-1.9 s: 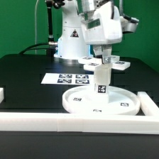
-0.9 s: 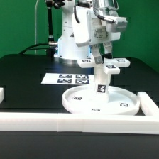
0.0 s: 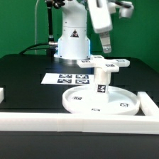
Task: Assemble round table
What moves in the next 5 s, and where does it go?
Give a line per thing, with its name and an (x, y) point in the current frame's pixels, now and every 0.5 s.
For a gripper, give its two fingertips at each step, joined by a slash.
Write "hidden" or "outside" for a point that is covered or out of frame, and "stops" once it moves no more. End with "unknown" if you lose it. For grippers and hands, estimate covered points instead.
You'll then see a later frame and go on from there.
gripper: (107, 50)/(107, 52) (103, 50)/(119, 50) (99, 52)/(123, 49) (98, 52)/(125, 49) (97, 54)/(120, 49) (100, 57)/(114, 51) (99, 60)/(109, 54) (97, 65)/(108, 59) (96, 67)/(107, 61) (97, 66)/(105, 62) (93, 66)/(108, 62)

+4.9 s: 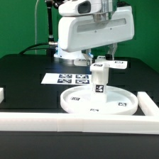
gripper: (93, 66)/(107, 62) (92, 65)/(109, 63) (92, 65)/(110, 64) (94, 64)/(110, 65) (97, 64)/(108, 65) (100, 64)/(105, 66) (103, 64)/(102, 66) (106, 57)/(107, 60) (105, 54)/(111, 56) (102, 56)/(124, 57) (99, 57)/(126, 56)

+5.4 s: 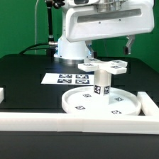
gripper: (97, 58)/(124, 55) (97, 59)/(120, 54) (100, 62)/(112, 56) (102, 64)/(106, 58) (101, 69)/(103, 62) (101, 69)/(103, 63) (100, 68)/(103, 63) (97, 67)/(109, 63) (95, 66)/(111, 64) (95, 65)/(113, 65) (96, 64)/(113, 66)

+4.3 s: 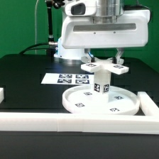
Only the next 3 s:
gripper: (95, 65)/(113, 65) (96, 65)/(113, 66) (97, 64)/(111, 66) (99, 65)/(108, 68) (102, 65)/(105, 68) (106, 65)/(101, 68) (111, 62)/(103, 66)

